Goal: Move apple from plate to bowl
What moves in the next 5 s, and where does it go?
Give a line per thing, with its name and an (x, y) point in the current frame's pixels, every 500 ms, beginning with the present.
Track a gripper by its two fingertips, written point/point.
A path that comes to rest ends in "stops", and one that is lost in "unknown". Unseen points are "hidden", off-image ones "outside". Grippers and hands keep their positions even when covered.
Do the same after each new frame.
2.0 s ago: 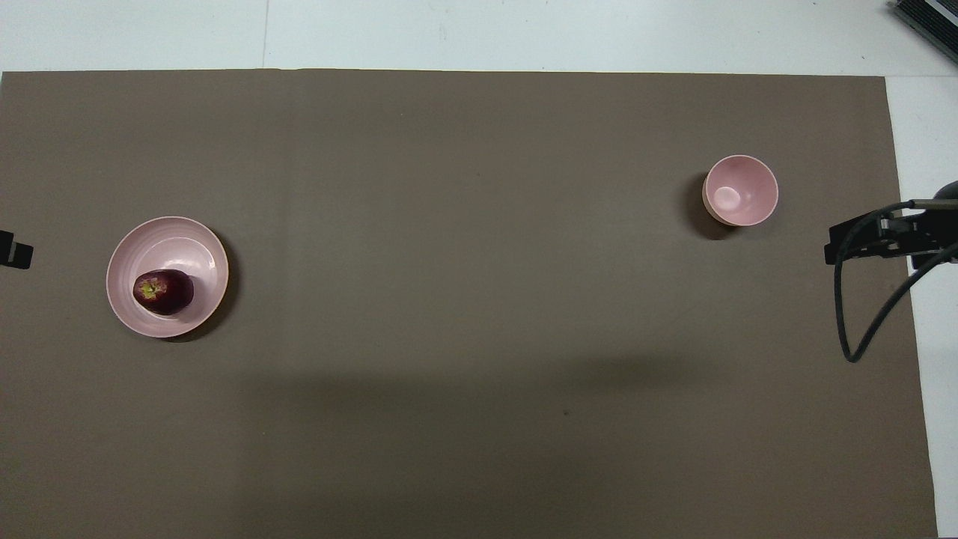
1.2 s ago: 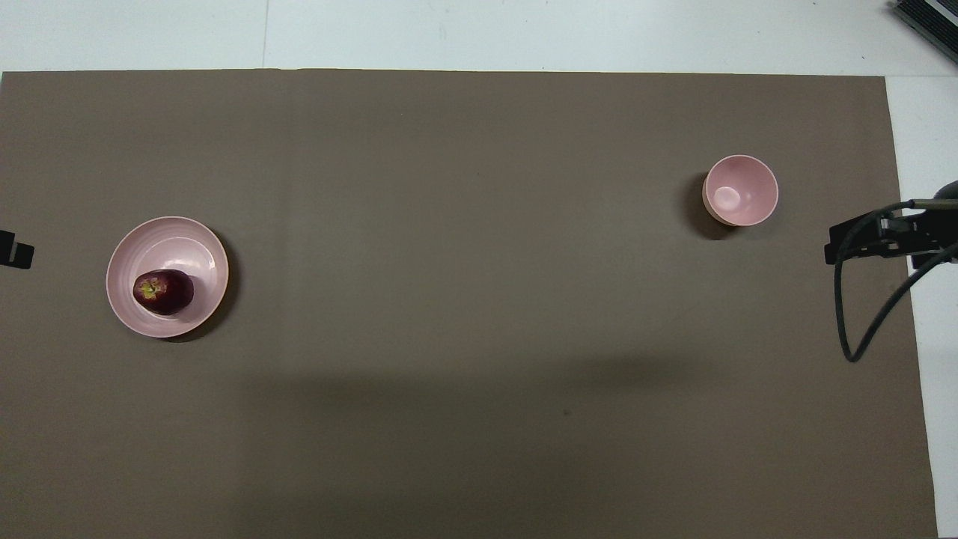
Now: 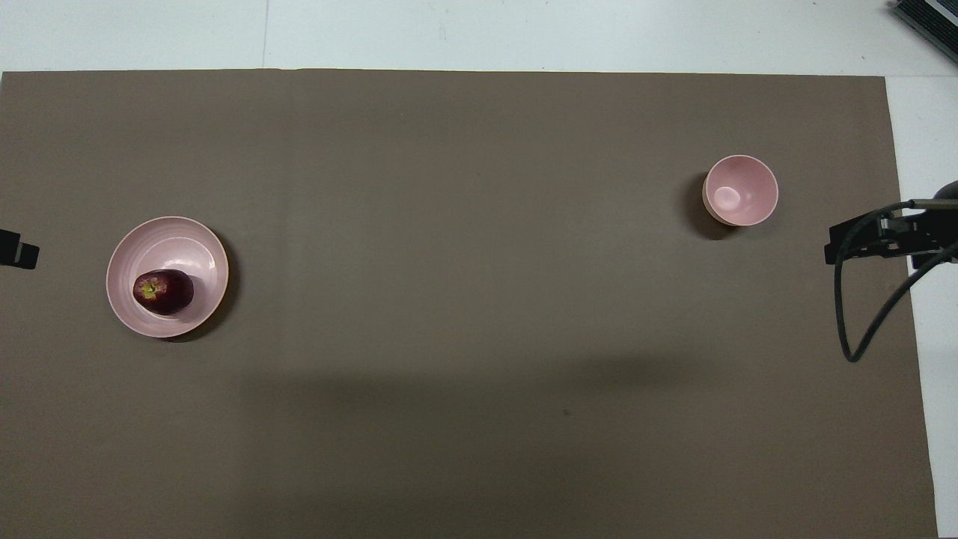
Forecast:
dark red apple: (163, 290) (163, 290) (163, 290) (163, 290) (163, 290) (163, 290) (163, 290) (163, 290) (165, 289) (153, 258) (213, 243)
robot's left gripper: (25, 256)/outside (40, 245)/outside (85, 248)/(3, 241) (145, 268)/(76, 259) (151, 286)/(88, 282) (175, 301)/(118, 298) (185, 292)/(129, 289) (183, 289)/(130, 283) (179, 286)/(136, 281) (168, 254)/(122, 247) (210, 234)/(165, 227)
robot's right gripper: (912, 259)/(831, 255) (912, 259)/(831, 255) (912, 259)/(831, 255) (912, 259)/(831, 255) (913, 259)/(831, 255) (879, 275)/(804, 256) (805, 302)/(745, 261) (744, 298)/(701, 238) (685, 302)/(651, 234) (601, 300)/(578, 230) (537, 294)/(526, 222)

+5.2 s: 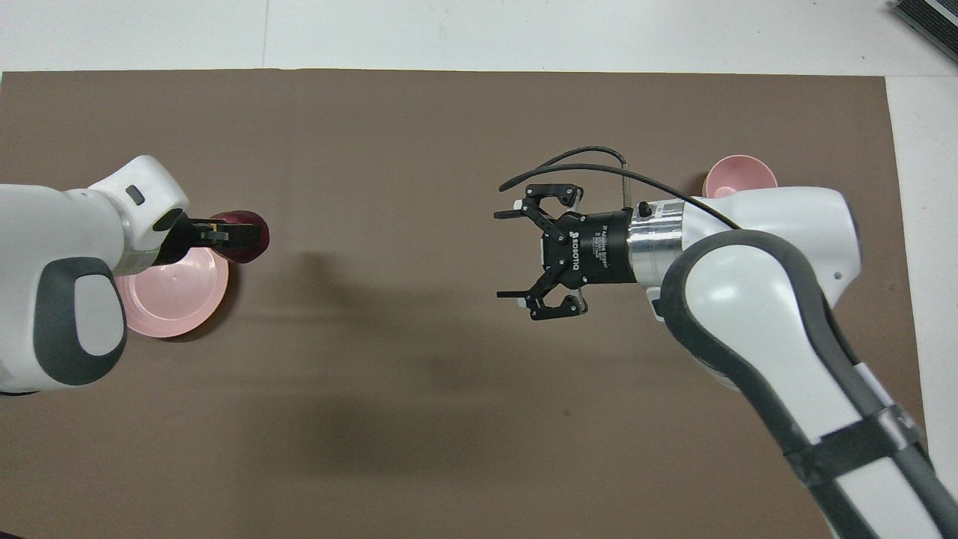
dark red apple: (239, 237) (337, 241) (381, 245) (419, 248) (421, 247) (422, 246) (430, 249) (435, 252) (435, 252) (434, 252) (460, 242)
robot's left gripper: (253, 231)/(210, 228) (350, 230)/(312, 237) (406, 223)/(371, 234) (430, 237)/(394, 247) (431, 236)/(395, 246) (432, 233)/(397, 244) (443, 238)/(407, 248) (447, 239)/(411, 249) (446, 237)/(410, 248) (445, 232)/(398, 244) (369, 231)/(317, 233)
robot's right gripper: (503, 291)/(499, 219) (469, 293)/(470, 229) (455, 292)/(453, 231) (440, 287)/(439, 226) (437, 285)/(438, 223) (430, 282)/(435, 219) (420, 284)/(425, 221) (416, 274)/(422, 224) (416, 273)/(422, 222) (418, 272)/(424, 222) (439, 268)/(441, 218)

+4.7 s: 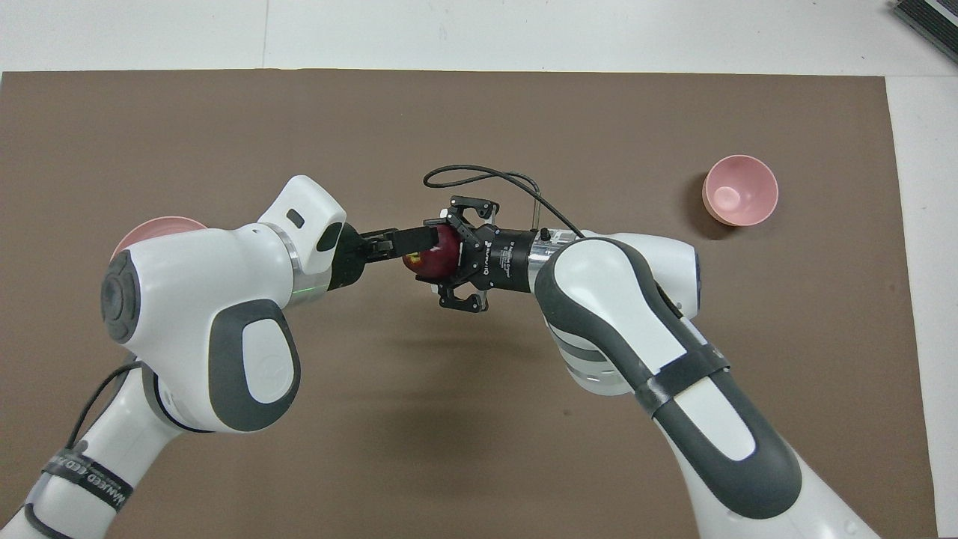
dark red apple: (434, 252) (479, 235) (549, 235) (638, 225) (728, 208) (759, 174) (748, 165) (739, 174) (737, 184) (739, 193) (739, 196)
robot's left gripper: (431, 232)/(382, 240) (321, 234)/(264, 231) (233, 230)/(166, 221) (140, 232)/(59, 222) (83, 250)/outside stops
robot's right gripper: (418, 274)/(423, 224) (471, 256)/(469, 207) (547, 253)/(530, 210) (648, 235)/(617, 204) (748, 207)/(703, 200) (791, 172)/(741, 178) (760, 163)/(714, 169) (754, 174)/(711, 179) (759, 178)/(714, 183) (774, 170)/(718, 175) (822, 179)/(757, 184)

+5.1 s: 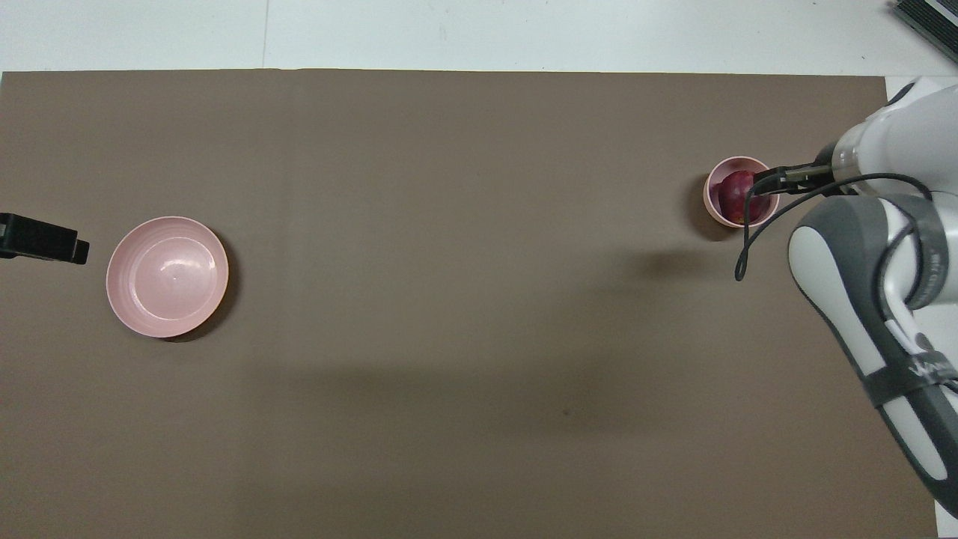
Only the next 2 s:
robot's left gripper: (78, 252)/outside (78, 251)/outside (77, 254)/outside (69, 254)/outside (54, 254)/outside
robot's right gripper: (831, 181)/(764, 186) (882, 224)/(805, 225) (919, 262)/(834, 262) (939, 278)/(851, 276) (940, 269)/(852, 267)

